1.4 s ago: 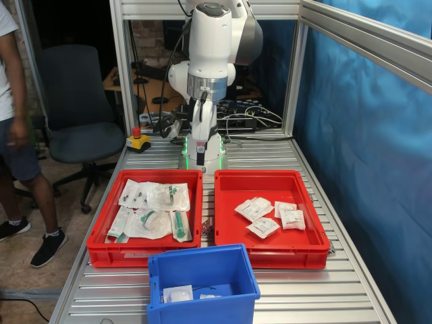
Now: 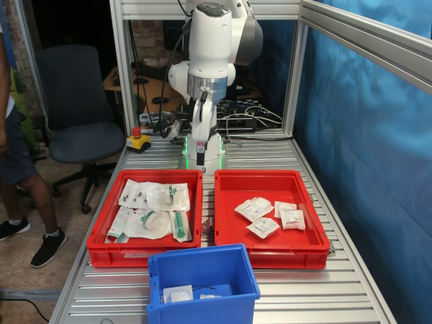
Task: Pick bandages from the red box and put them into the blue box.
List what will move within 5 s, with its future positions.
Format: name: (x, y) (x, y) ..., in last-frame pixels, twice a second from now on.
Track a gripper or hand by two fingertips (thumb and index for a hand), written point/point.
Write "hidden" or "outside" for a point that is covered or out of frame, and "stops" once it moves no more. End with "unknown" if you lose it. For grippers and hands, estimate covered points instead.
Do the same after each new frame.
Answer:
human hand on the right: (0, 150)/(2, 154) outside outside outside outside outside outside outside outside (0, 113)/(1, 120) (0, 114)/(0, 121)
gripper: (203, 144)/(199, 159) (203, 144)/(199, 159) (203, 144)/(199, 159) (203, 144)/(199, 159) (203, 144)/(199, 159) (204, 146)/(201, 161) (226, 153)/(227, 168) (250, 169)/(254, 184) (256, 177)/(261, 193) (259, 187)/(264, 202) (262, 197)/(269, 214)

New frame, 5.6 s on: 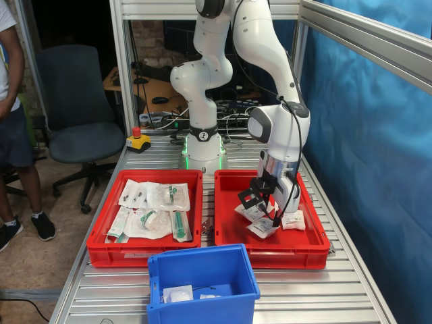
white bandage packet: (263, 227) (263, 227) (263, 227) (263, 227) (263, 227) (263, 226) (262, 225) (260, 223) (256, 218) (241, 195) (214, 166)
gripper: (265, 204)/(276, 221) (262, 210)/(275, 227) (262, 212)/(275, 229) (264, 213)/(278, 230) (265, 213)/(279, 230) (267, 217)/(276, 227) (270, 220)/(274, 224) (272, 221)/(272, 222) (265, 214)/(266, 215) (253, 187)/(253, 188) (225, 160)/(225, 160)

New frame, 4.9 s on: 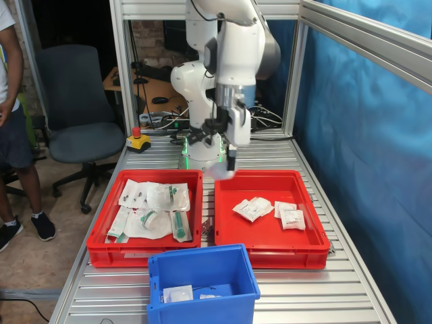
white bandage packet: (219, 171) (195, 153) (179, 166) (181, 198) (190, 218) (193, 221) (193, 221) (181, 296) (178, 294) stops
human hand on the right: (0, 116)/(0, 126) (1, 111)/(0, 124) (0, 113)/(0, 122) (0, 116)/(0, 126) (1, 105)/(2, 117) (3, 99)/(3, 111) (1, 104)/(1, 115) (0, 108)/(1, 115) outside outside (18, 110)/(22, 123)
gripper: (230, 163)/(230, 164) (204, 143)/(204, 144) (190, 160)/(190, 161) (195, 189)/(195, 190) (202, 213)/(202, 214) (205, 214)/(205, 215) (205, 214)/(206, 215) (205, 213)/(206, 216) (205, 210)/(206, 219) (198, 204)/(199, 219) (212, 183)/(213, 201)

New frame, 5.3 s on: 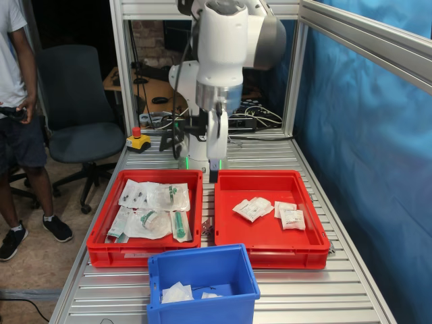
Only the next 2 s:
human hand on the right: (17, 109)/(22, 123) (19, 107)/(25, 117) (101, 84)/(108, 86) (153, 94)/(161, 95) (178, 105)/(185, 107)
human hand on the left: outside (9, 110)/(6, 118) (26, 128)/(19, 135) (50, 131)/(43, 137) (65, 130)/(59, 136)
gripper: (211, 157)/(212, 176) (183, 116)/(182, 130) (172, 128)/(170, 143) (188, 141)/(187, 156) (199, 154)/(200, 170)

